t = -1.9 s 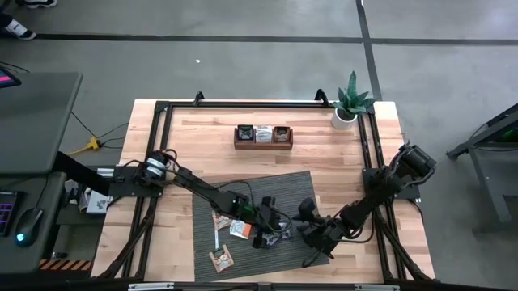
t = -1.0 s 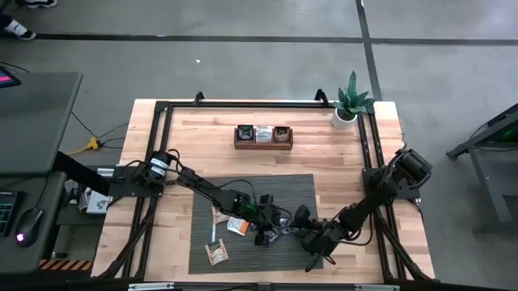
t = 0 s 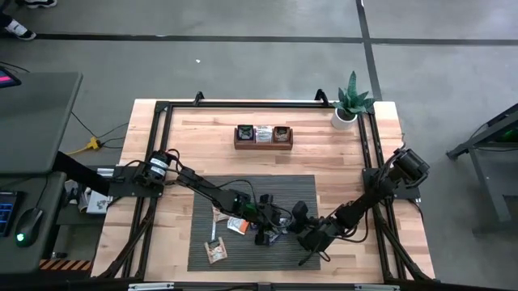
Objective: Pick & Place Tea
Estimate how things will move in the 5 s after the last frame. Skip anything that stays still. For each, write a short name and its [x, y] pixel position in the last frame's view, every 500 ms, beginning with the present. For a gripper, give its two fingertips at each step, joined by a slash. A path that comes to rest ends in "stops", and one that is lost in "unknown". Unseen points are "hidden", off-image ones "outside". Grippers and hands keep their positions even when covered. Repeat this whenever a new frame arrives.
dark green tea packet: [282, 226] [282, 226] [284, 223] [286, 216] [287, 206] [285, 204] [284, 202] [283, 200] [280, 200] [275, 201] [272, 200]
robot's left gripper: [280, 224]/[280, 224] [280, 225]/[280, 225] [280, 225]/[280, 225] [277, 213]/[277, 213] [276, 198]/[276, 198] [273, 191]/[273, 191] [276, 189]/[276, 190] [279, 186]/[274, 194] stops
robot's right gripper: [289, 228]/[287, 225] [289, 228]/[289, 228] [288, 229]/[288, 229] [290, 222]/[290, 222] [291, 211]/[291, 211] [293, 208]/[293, 208] [290, 205]/[290, 205] [289, 206]/[289, 206] [286, 205]/[286, 205] [283, 206]/[283, 206] [279, 203]/[279, 203]

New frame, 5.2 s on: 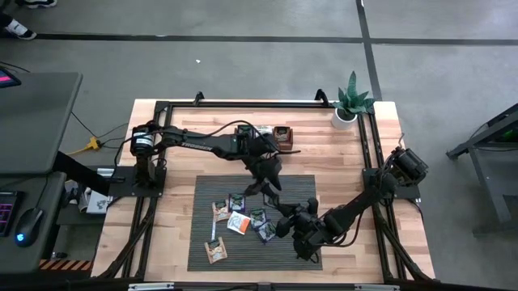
dark green tea packet: [271, 200] [270, 196] [270, 196] [268, 197] [268, 196] [271, 187] [275, 172] [266, 153] [251, 135] [248, 130] [248, 130]
robot's left gripper: [281, 190]/[276, 198] [281, 191]/[276, 198] [277, 196]/[277, 196] [277, 196]/[277, 196] [279, 194]/[279, 194] [281, 184]/[281, 184] [282, 171]/[282, 171] [271, 149]/[271, 149] [250, 126]/[250, 126] [248, 119]/[248, 119] [249, 120]/[249, 120]
robot's right gripper: [278, 205]/[278, 205] [277, 201]/[277, 201] [277, 201]/[277, 201] [276, 203]/[275, 203] [278, 201]/[273, 201] [283, 199]/[282, 193] [289, 204]/[290, 194] [291, 201]/[293, 191] [286, 202]/[290, 192] stops

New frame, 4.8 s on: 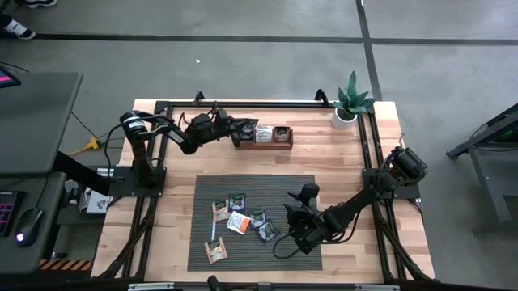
robot's left gripper: [250, 119]/[250, 119] [249, 120]/[249, 120] [248, 119]/[250, 122] [250, 122]/[252, 127] [251, 153]/[251, 153] [256, 199]/[256, 199] [264, 224]/[264, 224] [264, 235]/[264, 235] [262, 233]/[262, 233] [259, 230]/[259, 230] [258, 230]/[258, 230]
robot's right gripper: [285, 203]/[288, 192] [285, 203]/[288, 192] [285, 203]/[288, 193] [285, 204]/[288, 193] [282, 210]/[284, 200] [279, 217]/[280, 206] [280, 219]/[281, 208] [282, 225]/[283, 214] [282, 227]/[283, 216] [281, 232]/[284, 222] [279, 233]/[285, 224]

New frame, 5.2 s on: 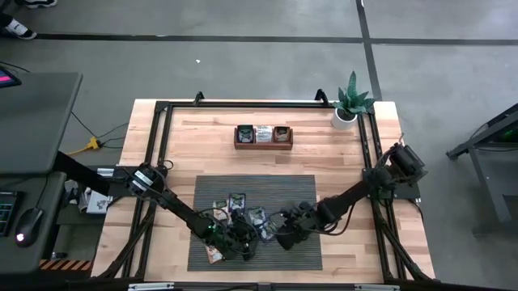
dark green tea packet: [268, 232] [268, 232] [267, 231] [267, 231] [266, 231] [267, 228] [270, 222] [272, 217] hidden hidden hidden
robot's left gripper: [258, 230]/[258, 230] [258, 229]/[258, 229] [258, 228]/[258, 228] [258, 228]/[258, 228] [258, 228]/[258, 229] [259, 232]/[259, 232] [252, 226]/[252, 226] [228, 210]/[228, 210] [220, 209]/[220, 209] stops
robot's right gripper: [278, 232]/[284, 224] [273, 230]/[281, 223] [269, 235]/[277, 228] [269, 237]/[274, 231] [272, 234]/[272, 234] [273, 234]/[273, 234] [274, 235]/[274, 235] [280, 215]/[280, 215] [276, 180]/[276, 180] [268, 152]/[268, 152] [259, 130]/[259, 130]

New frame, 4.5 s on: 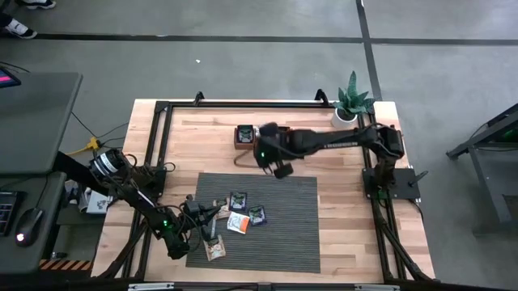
robot's left gripper: [220, 208]/[220, 208] [220, 208]/[220, 208] [220, 208]/[220, 208] [220, 209]/[220, 209] [221, 209]/[221, 209] [221, 209]/[221, 209] [221, 210]/[221, 210] [221, 211]/[221, 211] [236, 214]/[236, 214] [240, 212]/[241, 212] [240, 207]/[240, 207]
robot's right gripper: [268, 152]/[268, 152] [259, 130]/[259, 130] [251, 122]/[251, 122] [249, 127]/[249, 127] [251, 133]/[251, 133] [251, 134]/[251, 133] [251, 134]/[250, 132] [253, 133]/[251, 124] [252, 138]/[251, 126] [255, 167]/[254, 155] [250, 190]/[249, 179]

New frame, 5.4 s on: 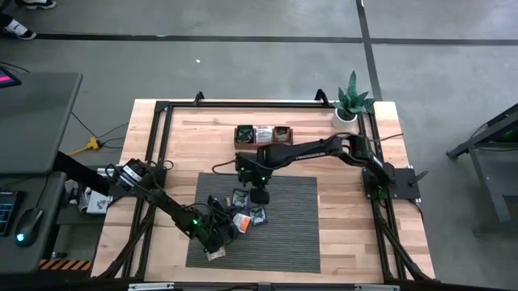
dark green tea packet: [240, 198] [240, 198] [240, 198] [240, 198] [240, 198] [241, 198] [241, 198] [242, 195] [245, 181] [249, 162] [253, 150]
robot's left gripper: [239, 207]/[239, 207] [239, 207]/[239, 207] [239, 207]/[239, 207] [239, 207]/[239, 207] [238, 207]/[238, 207] [238, 207]/[238, 207] [237, 209]/[238, 211] [231, 203]/[235, 209] [222, 199]/[227, 205] stops
robot's right gripper: [253, 197]/[254, 187] [247, 198]/[247, 189] [245, 199]/[245, 192] [244, 197]/[244, 190] [244, 199]/[245, 192] [245, 196]/[245, 195] [246, 196]/[246, 196] [247, 195]/[247, 195] [250, 182]/[250, 182] [254, 164]/[254, 164] [256, 149]/[256, 149]

